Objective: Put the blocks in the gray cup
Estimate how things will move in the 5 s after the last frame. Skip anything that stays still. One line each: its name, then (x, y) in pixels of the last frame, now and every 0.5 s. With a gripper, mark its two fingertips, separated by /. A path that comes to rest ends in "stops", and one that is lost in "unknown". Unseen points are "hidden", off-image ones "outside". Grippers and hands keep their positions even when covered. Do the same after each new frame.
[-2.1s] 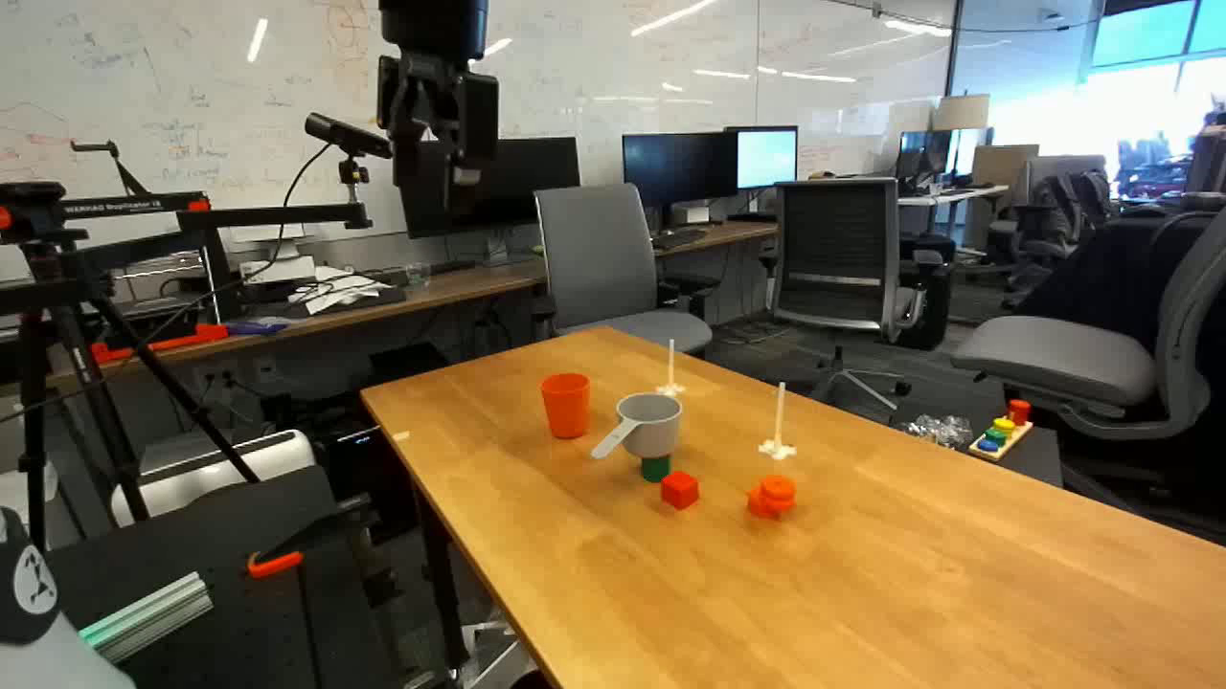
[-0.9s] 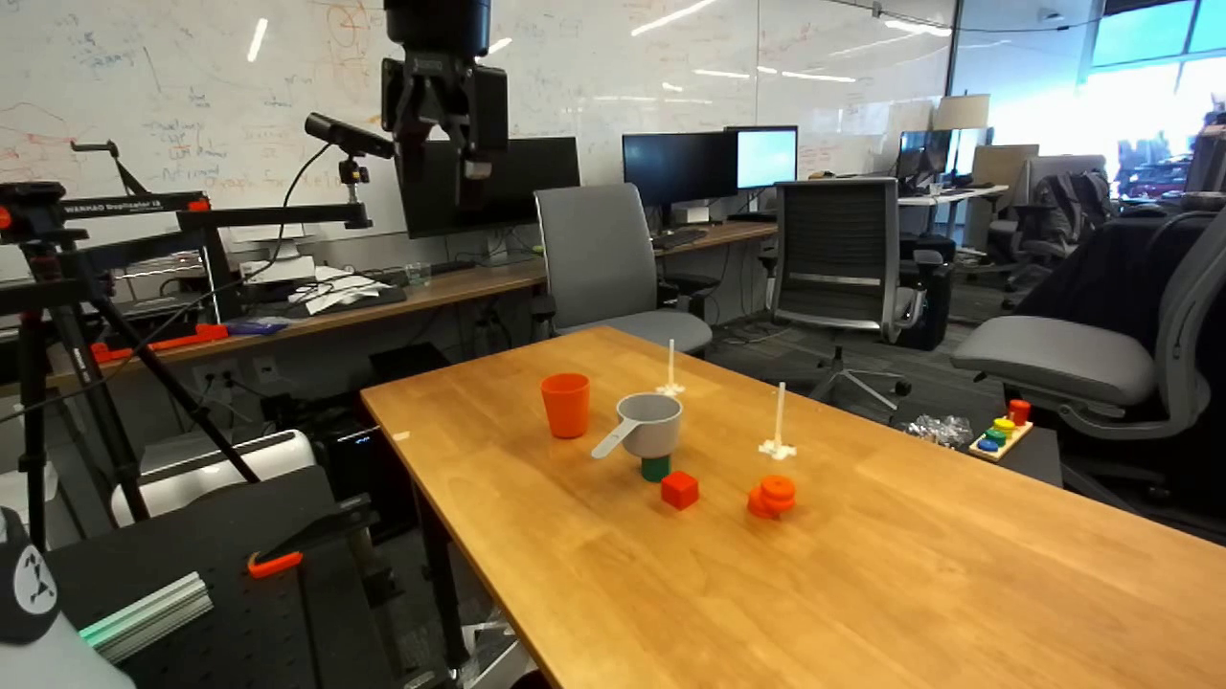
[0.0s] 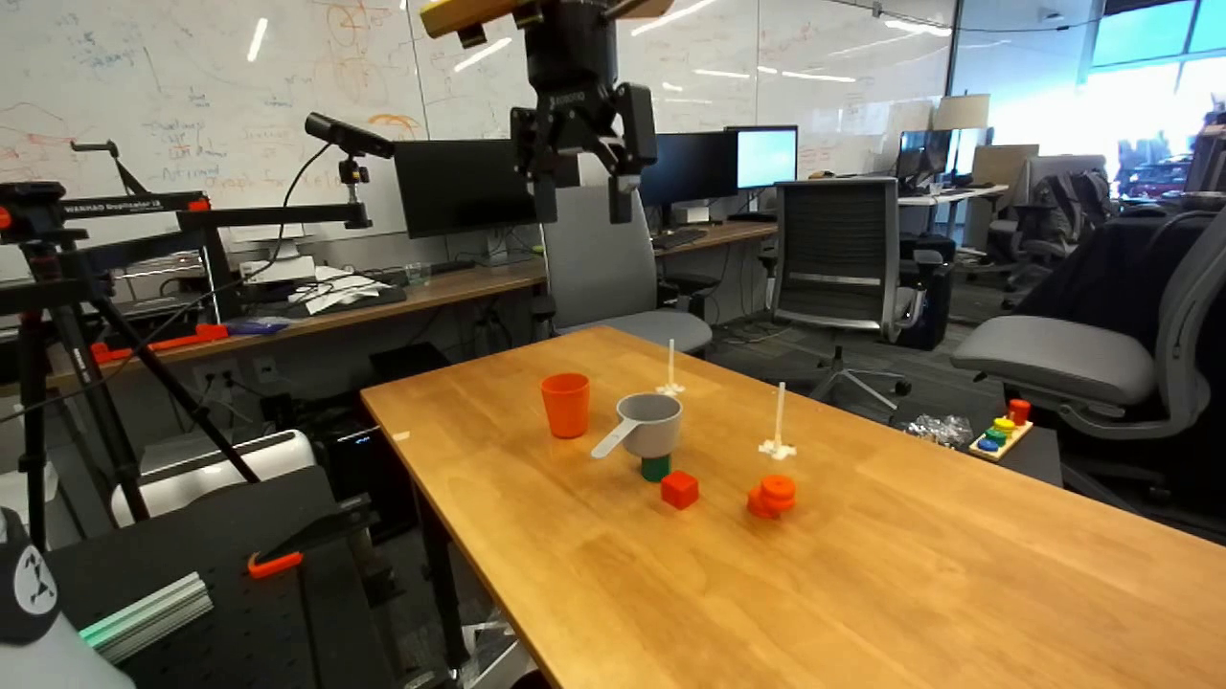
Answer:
gray measuring cup: (646, 425) (646, 425) (646, 425) (646, 425) (646, 425) (646, 425) (649, 425) (672, 428) (695, 431) (718, 430) (741, 429)
gripper: (621, 222)/(551, 224) (644, 283)/(577, 276) (634, 334)/(572, 321) (630, 349)/(571, 335) (632, 388)/(574, 369) (625, 448)/(568, 422) (646, 458)/(588, 435) (636, 459)/(611, 450) (647, 434)/(643, 433) (674, 398)/(670, 397) (689, 396)/(663, 389)

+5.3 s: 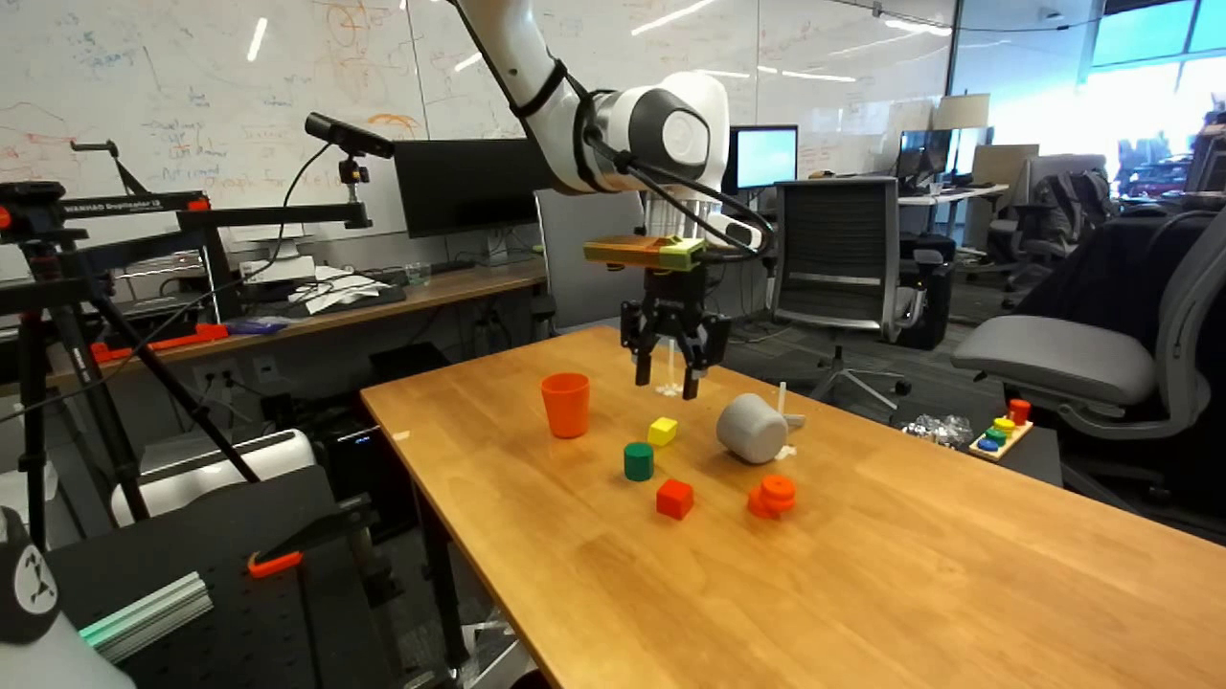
gripper: (689, 399)/(645, 387) (658, 424)/(606, 403) (666, 445)/(614, 423) (719, 377)/(663, 365) (765, 338)/(705, 338) (795, 327)/(742, 345) (785, 347)/(739, 375) (772, 364)/(728, 386) (773, 359)/(730, 382) (754, 356)/(715, 377) (766, 383)/(728, 406)

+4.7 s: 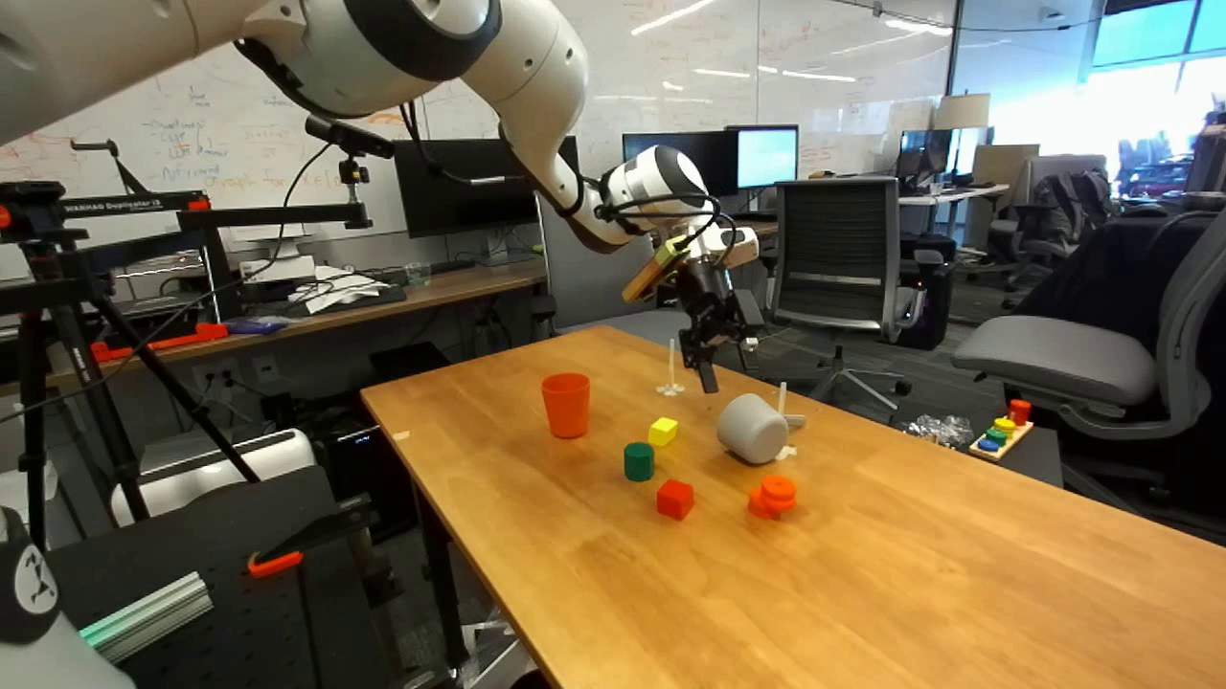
gray measuring cup: (753, 429) (751, 431) (763, 432) (775, 437) (776, 443) (769, 443) (741, 430) stops
gripper: (753, 370)/(715, 392) (778, 385)/(741, 410) (783, 399)/(762, 413) (789, 414)/(788, 415) (798, 434)/(796, 435) (771, 444)/(762, 443) (757, 420)/(727, 419) (759, 417)/(727, 416) (755, 422)/(721, 420) (740, 438)/(726, 437) (736, 444)/(736, 444)

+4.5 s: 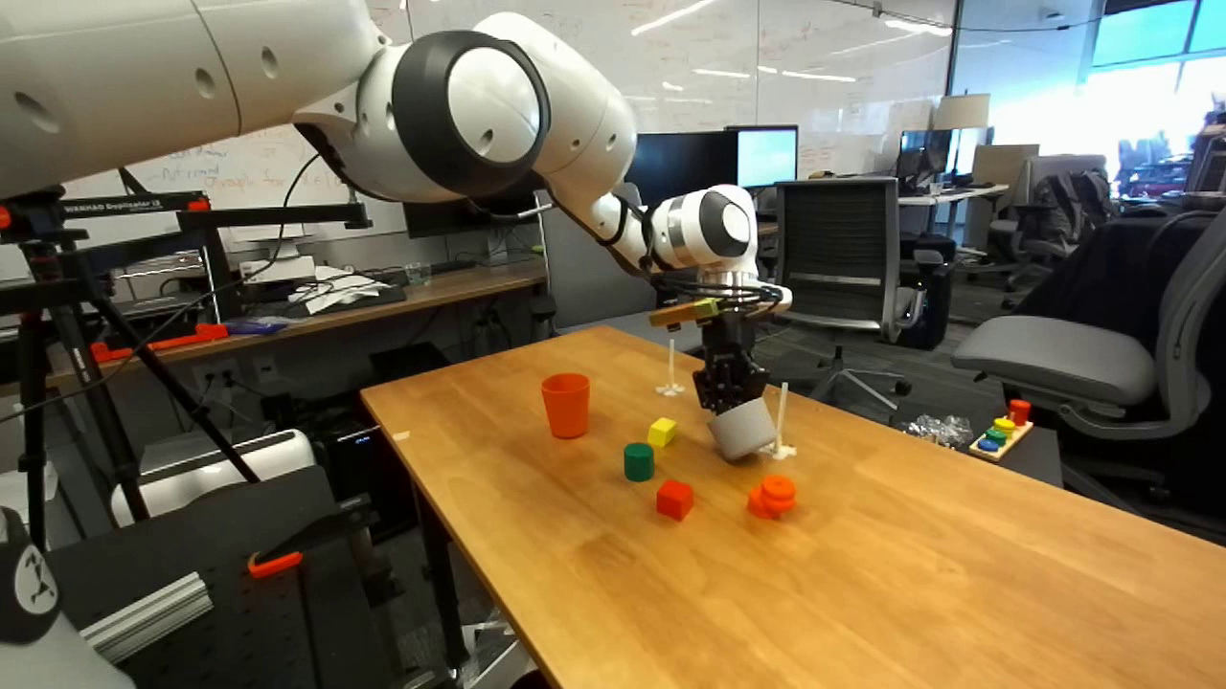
gripper: (738, 439)/(727, 438) (736, 444)/(736, 444) (738, 432)/(737, 432) (727, 401)/(726, 401) (713, 370)/(713, 370) (671, 342)/(668, 342) (639, 375)/(618, 377) (660, 399)/(612, 406) (680, 426)/(626, 428) (678, 447)/(624, 441) (665, 458)/(613, 443)

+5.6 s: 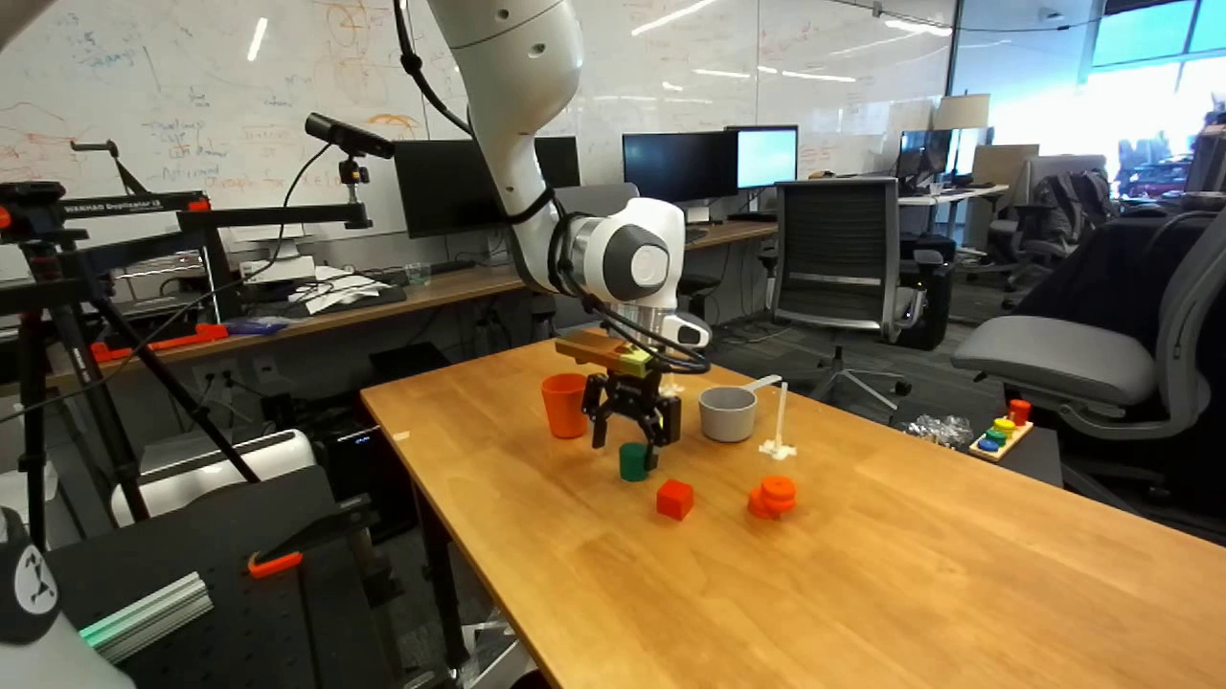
green cylinder block: (634, 461) (623, 458) (649, 424) (685, 381) (717, 348) (725, 381) (730, 411) stops
gripper: (649, 469)/(600, 449) (635, 472)/(609, 462) (644, 443)/(621, 435) (696, 374)/(672, 372) (739, 357)/(716, 356) (744, 378)/(717, 378) (749, 363)/(701, 364) (730, 348)/(684, 350) (710, 376)/(665, 376) (686, 405)/(641, 402) (685, 434)/(639, 428)

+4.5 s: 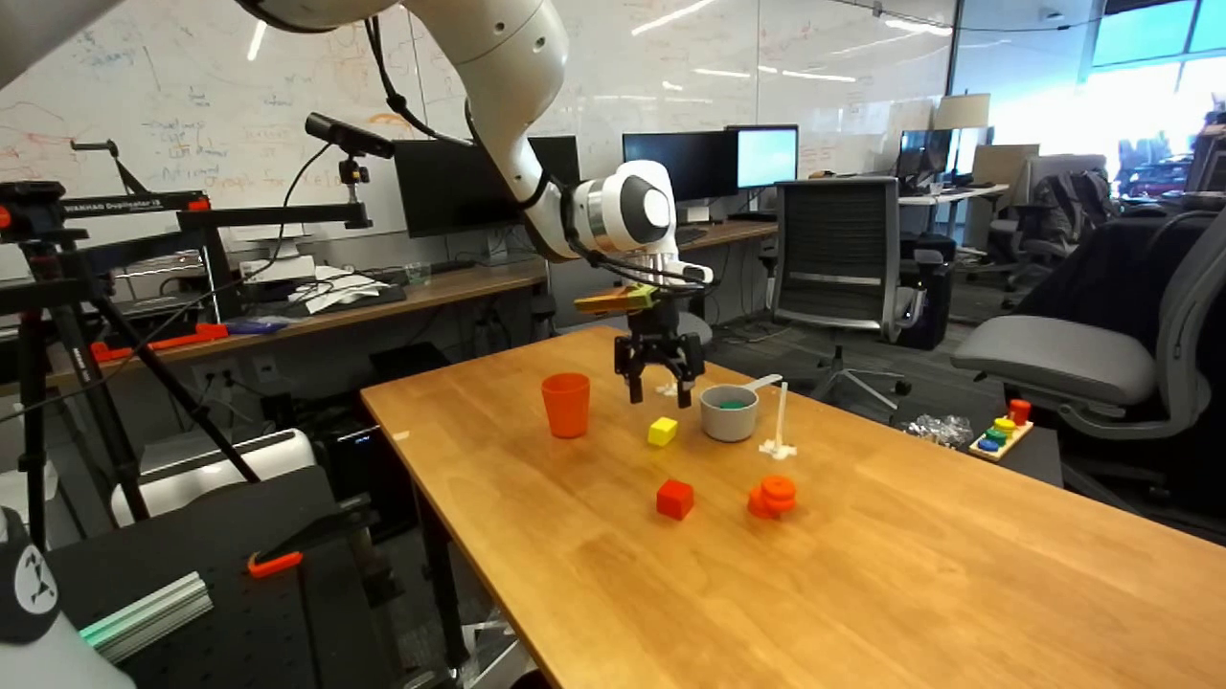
yellow cube block: (663, 433) (666, 433) (669, 433) (669, 393) (669, 354) (671, 319) (701, 339) (732, 358) (732, 395) stops
gripper: (685, 407)/(639, 404) (686, 435)/(640, 428) (680, 436)/(660, 433) (688, 436)/(669, 434) (682, 400)/(664, 399) (680, 313)/(662, 314) (729, 314)/(709, 315) (744, 358)/(725, 358) (748, 365)/(707, 365) (726, 357)/(678, 358) (698, 392)/(648, 390)

